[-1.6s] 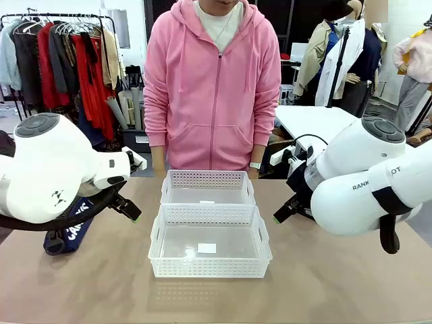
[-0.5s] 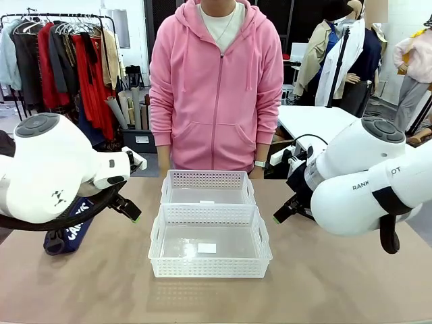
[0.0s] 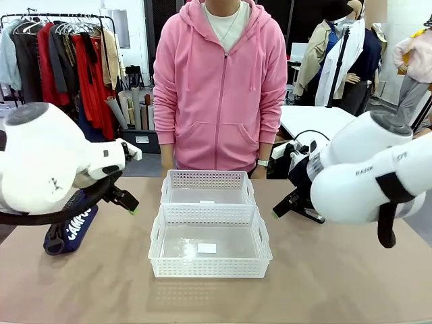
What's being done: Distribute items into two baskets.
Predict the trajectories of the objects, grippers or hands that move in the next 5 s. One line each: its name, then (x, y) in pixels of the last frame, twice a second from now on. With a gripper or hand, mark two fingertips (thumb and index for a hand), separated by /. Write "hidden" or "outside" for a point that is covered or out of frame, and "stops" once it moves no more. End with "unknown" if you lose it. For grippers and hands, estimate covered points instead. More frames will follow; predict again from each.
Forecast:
hand on the left: (175, 188)/(170, 196) (176, 186)/(172, 195) (177, 184)/(173, 193) (181, 175)/(178, 183) (188, 155)/(188, 161) (135, 146)/(111, 153) (129, 158)/(103, 163) (124, 169)/(94, 174) (126, 167)/(97, 172) (128, 165)/(101, 170) (131, 164)/(104, 169)
hand on the right: (250, 190)/(253, 200) (252, 190)/(255, 200) (254, 190)/(256, 200) (257, 191)/(259, 200) (261, 192)/(262, 202) (250, 190)/(252, 200) (249, 190)/(251, 199) (247, 189)/(250, 198) (248, 189)/(251, 199) stops
robot's left gripper: (136, 212)/(112, 200) (102, 175)/(79, 166) (65, 148)/(47, 142) (35, 142)/(22, 137) (18, 147)/(10, 139) (14, 144)/(6, 138) (16, 143)/(7, 138) (16, 144)/(7, 138) (16, 144)/(7, 138) (43, 156)/(29, 151) (56, 173)/(37, 167)
robot's right gripper: (296, 203)/(275, 217) (314, 183)/(296, 194) (346, 160)/(329, 165) (377, 148)/(364, 145) (389, 153)/(381, 149) (391, 155)/(383, 151) stops

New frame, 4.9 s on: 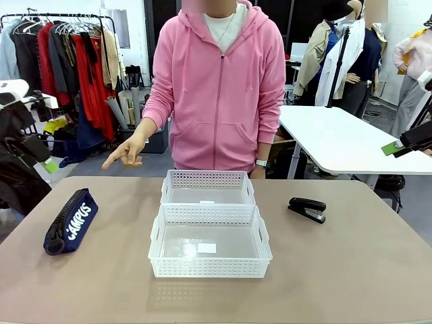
navy CAMPUS pencil case: (71, 221) (71, 221) (71, 221) (71, 221) (71, 221) (71, 221) (71, 222) (69, 217) (65, 206) (61, 194) (58, 180)
hand on the left: (130, 163)/(103, 169) (134, 164)/(107, 169) (138, 165)/(112, 169) (140, 166)/(114, 170) (140, 167)/(115, 172) (139, 167)/(115, 172) (138, 167)/(114, 173) (141, 170)/(121, 176) (153, 178)/(139, 186) (164, 186)/(157, 195) (169, 189)/(165, 198)
robot's left gripper: (53, 171)/(35, 165) (64, 181)/(42, 176) (75, 187)/(47, 184) (77, 198)/(49, 196) (79, 215)/(50, 213) (82, 222)/(55, 221) (79, 227)/(63, 226) (73, 228)/(70, 227) (74, 228)/(71, 227) (69, 212)/(67, 211) (45, 184)/(43, 183)

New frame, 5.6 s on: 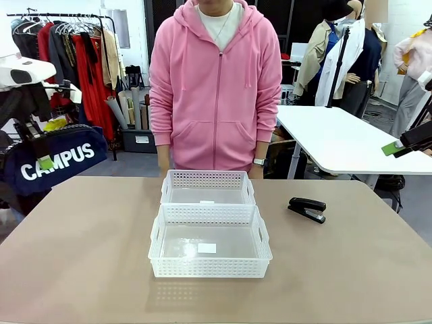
navy CAMPUS pencil case: (55, 159) (55, 159) (54, 159) (54, 159) (54, 159) (57, 160) (69, 165) (88, 178) (107, 190) (127, 202) (139, 208)
hand on the left: (171, 188)/(167, 197) (197, 163)/(193, 172) (223, 138)/(219, 146) (220, 139)/(207, 147) (215, 142)/(204, 152) (214, 144)/(204, 154) (217, 144)/(205, 155) (218, 145)/(207, 156) (219, 146)/(210, 157) (220, 143)/(212, 152) (223, 111)/(214, 100)
robot's left gripper: (48, 167)/(47, 166) (47, 168)/(47, 166) (47, 168)/(46, 166) (47, 168)/(46, 166) (47, 168)/(46, 166) (49, 168)/(48, 167) (62, 173)/(62, 172) (90, 191)/(90, 190) (102, 197)/(102, 195) (119, 206)/(120, 204) (133, 214)/(134, 212)

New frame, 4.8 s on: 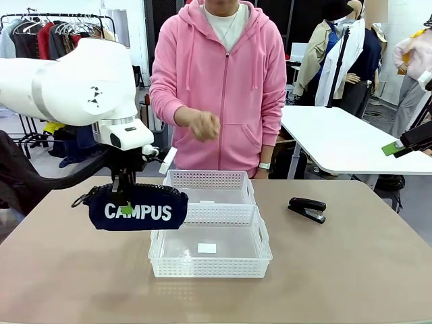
navy CAMPUS pencil case: (138, 207) (142, 210) (81, 197) (62, 196) (62, 196) (63, 196) (63, 196) (63, 196) (68, 192) (76, 187) (91, 180)
hand on the left: (218, 130)/(213, 137) (232, 83)/(215, 45) (219, 84)/(203, 55) (216, 80)/(203, 53) (218, 85)/(215, 81) (220, 90)/(227, 109) (222, 138)/(208, 148) (221, 138)/(207, 157) (216, 137)/(205, 156) stops
robot's left gripper: (129, 212)/(130, 210) (134, 214)/(135, 212) (74, 202)/(75, 200) (52, 200)/(54, 198) (53, 200)/(55, 198) (53, 200)/(55, 198) (53, 200)/(55, 198) (53, 200)/(55, 198) (57, 198)/(58, 196) (65, 191)/(66, 189) (84, 184)/(85, 182)

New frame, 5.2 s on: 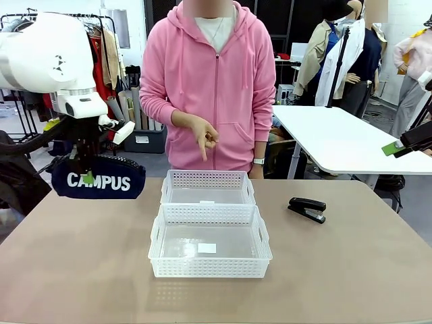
navy CAMPUS pencil case: (98, 177) (119, 172) (143, 167) (162, 167) (182, 167) (195, 171) (203, 177) (206, 185) (207, 189) (207, 192) (207, 194)
hand on the left: (217, 140)/(205, 161) (224, 142)/(209, 161) (225, 142)/(211, 161) (225, 141)/(210, 160) (224, 140)/(210, 159) (225, 140)/(211, 159) (225, 140)/(211, 159) (225, 140)/(211, 159) (224, 141)/(211, 159) (217, 141)/(205, 158) (197, 150)/(189, 163)
hand on the right: (248, 189)/(251, 198) (254, 190)/(256, 199) (257, 192)/(259, 201) stops
robot's left gripper: (90, 182)/(91, 180) (111, 176)/(112, 175) (134, 171)/(135, 170) (158, 170)/(159, 169) (174, 170)/(175, 169) (188, 174)/(188, 173) (196, 179)/(196, 178) (200, 188)/(200, 187) (200, 192)/(200, 191) (201, 195)/(202, 191) (199, 195)/(202, 183)

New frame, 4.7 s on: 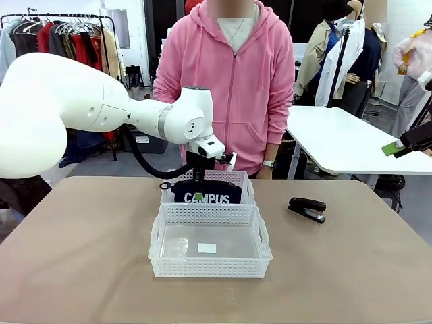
hand on the left: (203, 140)/(195, 155) (193, 156)/(185, 169) (182, 172)/(175, 182) (174, 184)/(167, 193) (175, 184)/(168, 193) (175, 184)/(168, 192) (178, 184)/(171, 192) (180, 184)/(174, 192) stops
hand on the right: (257, 190)/(259, 200) (260, 190)/(262, 199) (263, 189)/(265, 199) (265, 189)/(267, 198) (265, 188)/(267, 198) stops
robot's left gripper: (200, 196)/(201, 189) (198, 188)/(201, 174) (194, 177)/(197, 163) (195, 181)/(198, 166) (195, 180)/(198, 166) (193, 178)/(195, 164) (170, 150)/(167, 137) (142, 129)/(135, 119) (98, 132)/(90, 122) (63, 136)/(53, 127) (53, 132)/(43, 124)

